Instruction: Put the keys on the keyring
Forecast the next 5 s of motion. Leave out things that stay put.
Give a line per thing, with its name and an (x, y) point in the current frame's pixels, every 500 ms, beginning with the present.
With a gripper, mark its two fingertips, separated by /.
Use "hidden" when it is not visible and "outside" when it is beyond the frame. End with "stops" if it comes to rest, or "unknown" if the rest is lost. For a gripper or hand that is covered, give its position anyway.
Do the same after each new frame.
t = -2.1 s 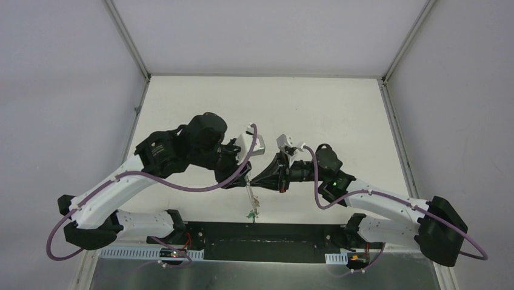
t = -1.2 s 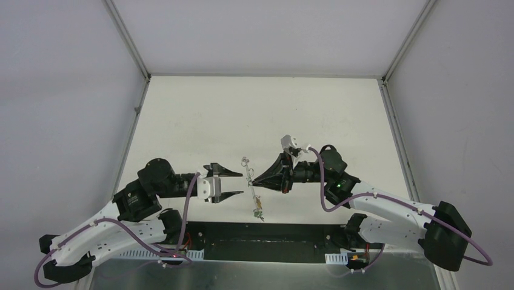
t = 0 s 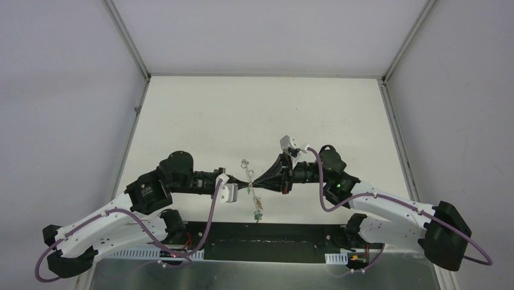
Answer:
key with green tag: (250, 190) (250, 190) (249, 189) (248, 189) (247, 188) (245, 187) (239, 188) stops
robot's left gripper: (250, 183)/(250, 183) (250, 186)/(250, 186) (247, 181)/(248, 190) (249, 181)/(250, 187) (253, 183)/(253, 184) (253, 182)/(253, 182) (247, 180)/(247, 180) (245, 181)/(245, 181) (241, 185)/(241, 185) (241, 185)/(241, 185) (234, 175)/(236, 184)
robot's right gripper: (252, 183)/(252, 183) (252, 184)/(252, 184) (252, 183)/(252, 183) (252, 183)/(252, 183) (252, 183)/(252, 183) (252, 182)/(252, 182) (256, 190)/(256, 175) (250, 188)/(249, 180) (242, 188)/(242, 182) stops

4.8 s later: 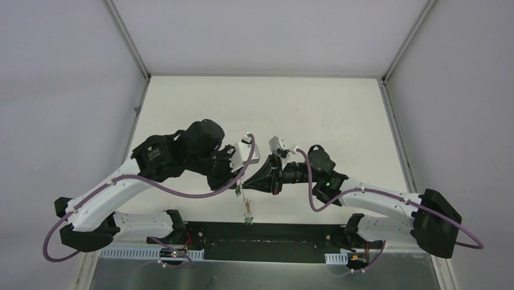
key with green tag: (239, 191) (240, 189) (241, 189) (244, 192) (248, 196) (249, 194) (247, 193) (245, 192) (241, 195) (231, 221) (242, 215)
robot's left gripper: (237, 178)/(238, 183) (233, 177)/(235, 188) (243, 181)/(243, 188) (242, 186)/(242, 189) (245, 188)/(245, 188) (249, 191)/(249, 192) (240, 180)/(242, 192) (248, 182)/(249, 185) (248, 184)/(248, 184) (242, 180)/(242, 180) (242, 184)/(242, 184)
robot's right gripper: (242, 185)/(242, 185) (244, 185)/(244, 185) (245, 185)/(245, 185) (246, 185)/(246, 184) (246, 184)/(246, 184) (247, 184)/(247, 184) (247, 183)/(247, 183) (247, 183)/(247, 183) (247, 184)/(247, 183) (249, 191)/(248, 176) (244, 189)/(243, 179)

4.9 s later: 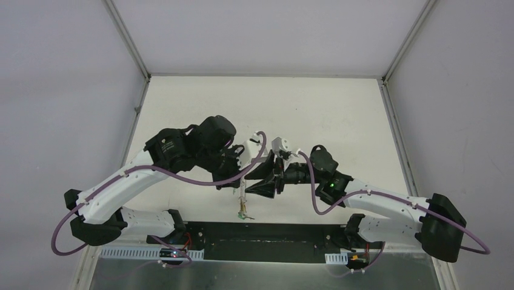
key with green tag: (242, 215) (245, 219) (245, 223) (239, 225) (240, 220) (238, 212) (237, 203) (236, 197) (239, 198) (243, 200) (250, 192)
robot's left gripper: (242, 184)/(242, 184) (239, 187)/(239, 187) (239, 189)/(239, 189) (239, 185)/(240, 189) (230, 181)/(231, 189) (234, 185)/(235, 191) (237, 189)/(237, 189) (236, 192)/(236, 192) (240, 194)/(240, 194) (242, 198)/(242, 198) (240, 190)/(239, 207)
robot's right gripper: (244, 189)/(244, 178) (240, 190)/(240, 185) (238, 190)/(238, 188) (237, 190)/(237, 190) (238, 190)/(238, 190) (239, 189)/(239, 189) (239, 189)/(239, 189) (240, 188)/(239, 188) (240, 189)/(240, 189) (241, 191)/(241, 191) (244, 187)/(244, 187)

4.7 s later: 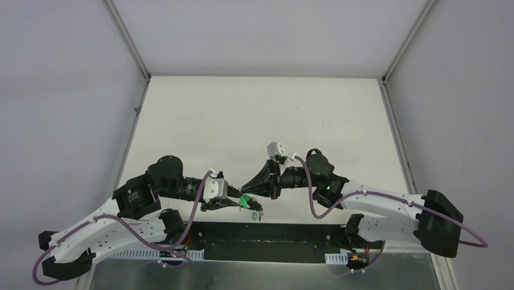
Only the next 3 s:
large metal keyring with tagged keys: (243, 197) (257, 179) (270, 164) (283, 166) (297, 169) (308, 171) (308, 171)
key with green tag: (244, 201) (256, 184) (269, 171) (292, 173) (315, 175) (334, 177) (334, 177)
robot's left gripper: (241, 197)/(241, 201) (242, 182)/(239, 213) (249, 181)/(250, 208) (254, 175)/(265, 194) (233, 154)/(250, 160) (198, 142)/(218, 145) (187, 145)/(207, 148)
robot's right gripper: (241, 189)/(241, 189) (251, 179)/(251, 179) (272, 160)/(272, 160) (285, 149)/(291, 147) (294, 144)/(307, 140) (313, 141)/(333, 138) (324, 151)/(346, 151)

